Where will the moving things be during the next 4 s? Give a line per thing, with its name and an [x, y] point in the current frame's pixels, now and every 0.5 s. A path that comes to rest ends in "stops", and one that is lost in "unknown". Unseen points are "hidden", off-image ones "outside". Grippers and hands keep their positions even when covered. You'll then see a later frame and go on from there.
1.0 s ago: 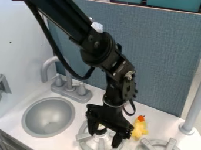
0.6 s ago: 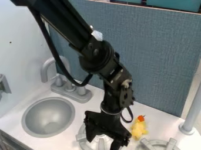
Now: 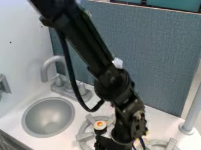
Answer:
teal cup: hidden hidden hidden hidden hidden [128, 145] [152, 145] [162, 147] [163, 147]

